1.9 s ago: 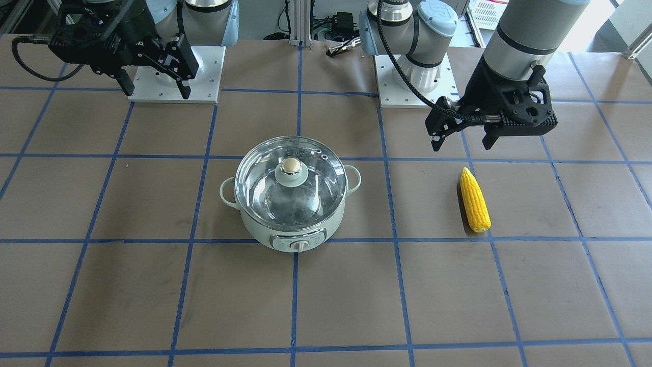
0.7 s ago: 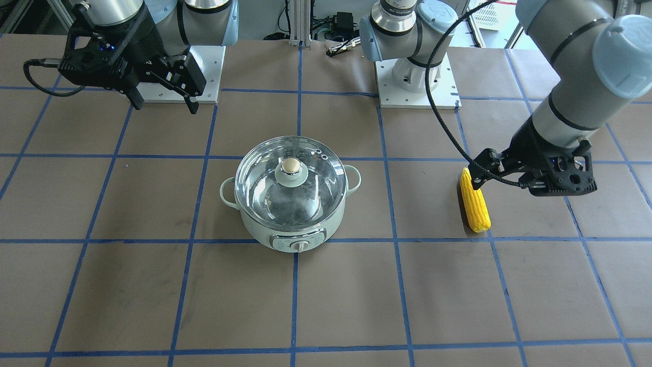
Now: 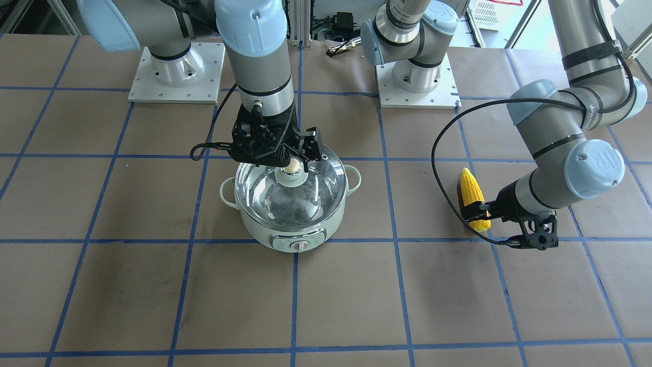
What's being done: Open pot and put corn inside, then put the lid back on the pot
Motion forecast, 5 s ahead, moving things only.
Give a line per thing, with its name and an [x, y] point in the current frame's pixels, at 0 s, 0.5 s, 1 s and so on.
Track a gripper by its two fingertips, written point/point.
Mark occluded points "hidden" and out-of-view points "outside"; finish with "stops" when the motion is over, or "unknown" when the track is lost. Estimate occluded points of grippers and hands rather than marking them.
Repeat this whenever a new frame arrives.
glass pot lid: [291, 180] [291, 180] [291, 180] [291, 180] [286, 179] [282, 178] [242, 157] [198, 133] [156, 110] stops
yellow corn cob: [474, 201] [474, 201] [472, 201] [471, 200] [478, 194] [485, 187] [433, 183] [375, 180] [318, 177] [307, 192] [298, 202]
robot's left gripper: [501, 218]/[466, 220] [503, 217]/[469, 216] [487, 208]/[455, 207] [479, 208]/[457, 207] [479, 202]/[463, 202] [491, 193]/[476, 195] [462, 194]/[446, 194] [381, 179]/[365, 176] [325, 175]/[310, 170] [308, 198]/[293, 193] [312, 204]/[289, 196]
robot's right gripper: [302, 171]/[257, 165] [310, 178]/[270, 171] [311, 179]/[275, 173] [307, 179]/[278, 174] [301, 178]/[279, 175] [293, 173]/[270, 169] [231, 137]/[204, 135] [167, 100]/[139, 100] stops

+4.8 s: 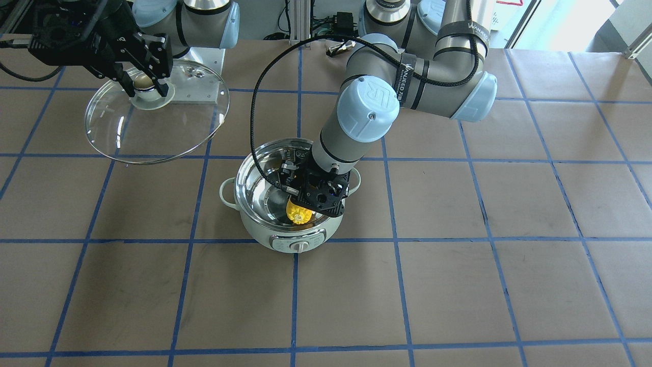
glass pot lid: [157, 110] [158, 109] [159, 108] [186, 122] [232, 146] [278, 171] [291, 179] stops
yellow corn cob: [301, 203] [293, 199] [285, 195] stops
robot's left gripper: [307, 202]/[292, 197] [326, 204]/[287, 192] [371, 191]/[328, 182] [424, 185]/[372, 178] [487, 175]/[433, 173] [476, 164]/[427, 162] [475, 162]/[426, 161] [476, 160]/[427, 162] [486, 160]/[436, 164] stops
robot's right gripper: [165, 96]/[137, 96] [166, 96]/[138, 96] [168, 95]/[140, 95] [176, 100]/[148, 100] [255, 157]/[230, 157] [300, 171]/[277, 169] [303, 172]/[281, 170] [301, 175]/[279, 173] stops

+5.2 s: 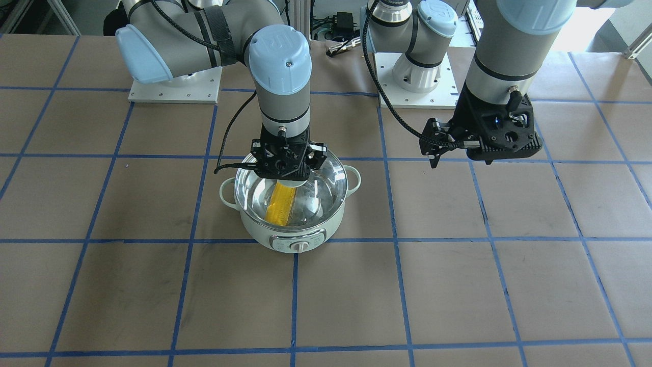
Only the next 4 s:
robot's left gripper: [484, 161]/[435, 165] [484, 161]/[434, 165] [483, 160]/[434, 164] [481, 164]/[432, 168] [481, 165]/[432, 169] [480, 166]/[431, 170] [479, 160]/[430, 164] [467, 155]/[418, 155] [466, 156]/[418, 156]
robot's right gripper: [302, 178]/[280, 176] [301, 178]/[279, 176] [302, 176]/[280, 174] [302, 177]/[280, 175] [302, 177]/[278, 175] [303, 176]/[274, 174] [252, 157]/[206, 154] [160, 102]/[106, 98] [153, 91]/[97, 89]

